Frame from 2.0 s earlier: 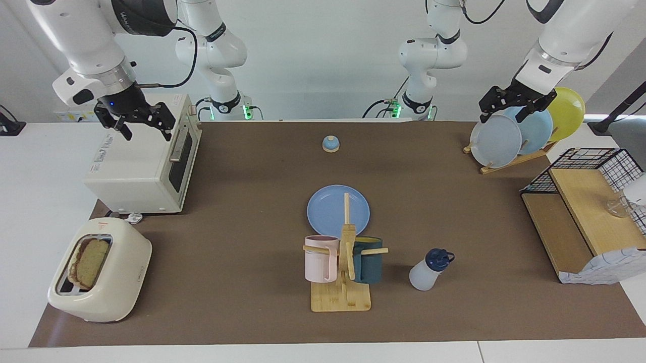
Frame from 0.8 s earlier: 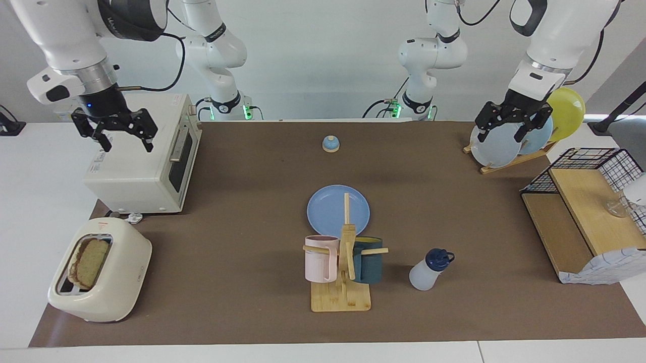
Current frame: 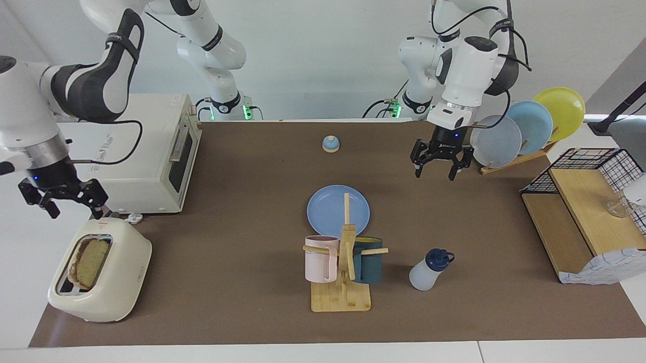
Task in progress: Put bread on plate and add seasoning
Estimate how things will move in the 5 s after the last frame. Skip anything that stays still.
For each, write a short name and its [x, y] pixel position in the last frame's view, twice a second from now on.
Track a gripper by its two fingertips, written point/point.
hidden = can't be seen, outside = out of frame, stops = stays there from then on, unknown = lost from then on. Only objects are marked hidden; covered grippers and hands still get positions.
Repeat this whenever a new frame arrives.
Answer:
slice of bread: [89, 263] [89, 263] [89, 263] [91, 259] [146, 213] [233, 186] [303, 181] [347, 193] [353, 195] [353, 205] [353, 205]
robot's left gripper: [420, 176]/[451, 179] [402, 193]/[431, 197] [395, 206]/[423, 211] [401, 225]/[429, 228] [408, 245]/[437, 245] [405, 254]/[434, 253] [407, 264]/[437, 263] [416, 272]/[446, 269] [416, 274]/[447, 272] [415, 275]/[446, 272] [421, 278]/[438, 277]
robot's right gripper: [58, 217]/[98, 218] [59, 243]/[100, 242] [72, 254]/[101, 250] [88, 248]/[93, 247] [138, 199]/[141, 198] [233, 166]/[236, 165] [308, 165]/[311, 165] [343, 181]/[346, 180] [348, 183]/[350, 182] [348, 192]/[350, 191] [347, 192]/[349, 191]

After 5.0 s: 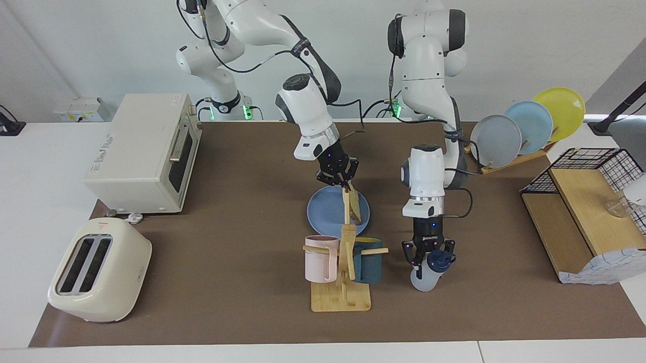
slice of bread: [353, 205] [348, 207] [341, 208] [334, 214] stops
seasoning bottle with blue cap: [430, 271] [441, 274] [455, 268] [454, 235] [438, 196] [412, 170] [401, 157] [397, 153] stops
robot's left gripper: [421, 278]/[438, 277] [432, 281]/[448, 280] [446, 275]/[462, 274] [444, 239]/[462, 243] [431, 196]/[445, 205] [404, 167]/[412, 178] [396, 154]/[401, 166] [393, 150]/[397, 162] stops
robot's right gripper: [347, 192]/[349, 191] [342, 196]/[344, 195] [327, 201]/[346, 194] [313, 192]/[342, 182] [314, 180]/[345, 170] [321, 166]/[353, 159] [334, 143]/[359, 137] [353, 136]/[371, 131] [365, 138]/[376, 134] stops

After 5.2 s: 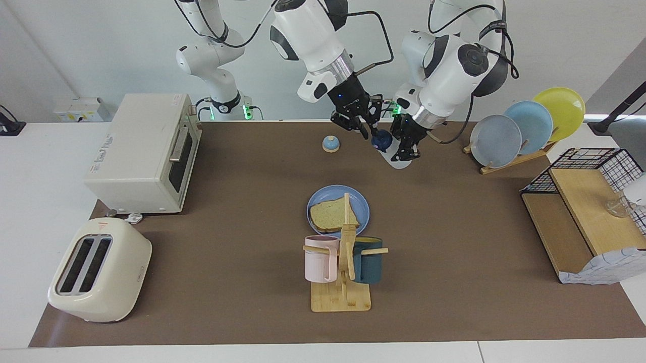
seasoning bottle with blue cap: [393, 150] [392, 150] [392, 150] [392, 151] [391, 151] [391, 150] [389, 151] [380, 155] [375, 160] [376, 170] [377, 174]
robot's left gripper: [390, 148]/[394, 160] [390, 148]/[394, 160] [390, 148]/[394, 160] [389, 148]/[394, 160] [390, 148]/[394, 160] [390, 148]/[394, 160] [389, 149]/[393, 161] [381, 154]/[385, 165] [379, 159]/[382, 169] [383, 169]/[386, 178] [382, 175]/[385, 184]
robot's right gripper: [368, 138]/[377, 135] [371, 137]/[374, 136] [371, 138]/[372, 138] [368, 142]/[369, 142] [367, 142]/[368, 142] [365, 144]/[366, 143] [302, 166]/[327, 163] [177, 143]/[212, 144] [124, 119]/[161, 121] [120, 113]/[156, 114] [121, 120]/[158, 121]

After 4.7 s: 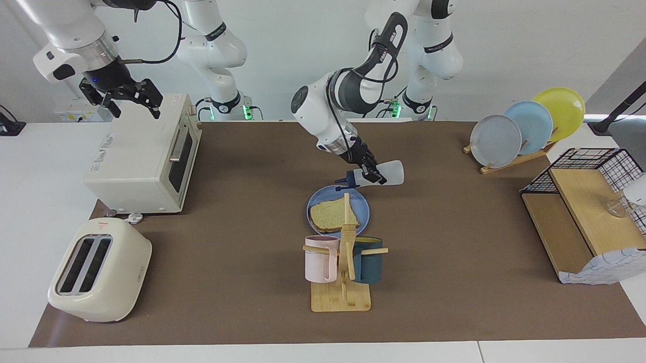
seasoning bottle with blue cap: [376, 174] [378, 174] [381, 172] [383, 171] [380, 180] [389, 187] [393, 192] [380, 189] [387, 196] [381, 195] [377, 193]
robot's left gripper: [381, 173]/[384, 182] [385, 174]/[387, 183] [388, 171]/[390, 180] [391, 167]/[392, 175] [387, 177]/[387, 185] [399, 185]/[397, 193] [402, 190]/[399, 199] [382, 185]/[378, 193] [398, 196]/[396, 204] [390, 194]/[386, 203] [379, 189]/[375, 197]

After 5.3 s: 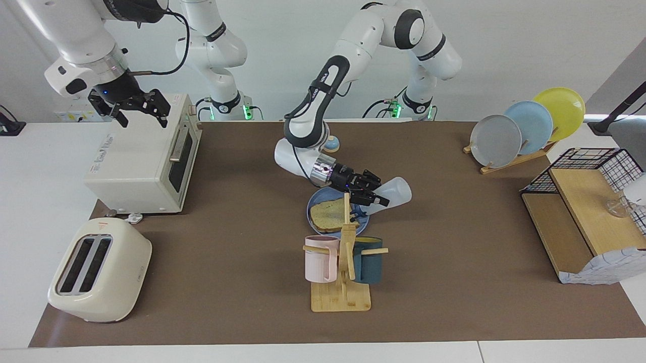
seasoning bottle with blue cap: [386, 197] [383, 197] [373, 190] [382, 189] [399, 188] [417, 196] [429, 210] [435, 224] [433, 233] [427, 246] [426, 260]
robot's left gripper: [393, 195]/[390, 204] [389, 195]/[386, 204] [377, 188]/[374, 196] [392, 182]/[392, 190] [404, 184]/[407, 191] [425, 190]/[435, 198] [428, 212]/[442, 219] [426, 230]/[442, 235] [425, 235]/[441, 238] [415, 253]/[430, 254] [416, 267]/[431, 268]

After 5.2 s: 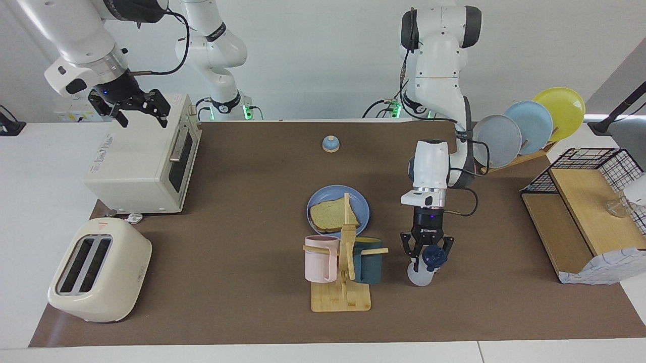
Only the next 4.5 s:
robot's left gripper: [418, 271]/[434, 272] [416, 273]/[432, 274] [416, 273]/[433, 274] [409, 268]/[441, 271] [410, 267]/[442, 270] [414, 247]/[445, 249] [395, 225]/[425, 230] [376, 204]/[404, 210] [380, 184]/[410, 189] [390, 164]/[423, 168]

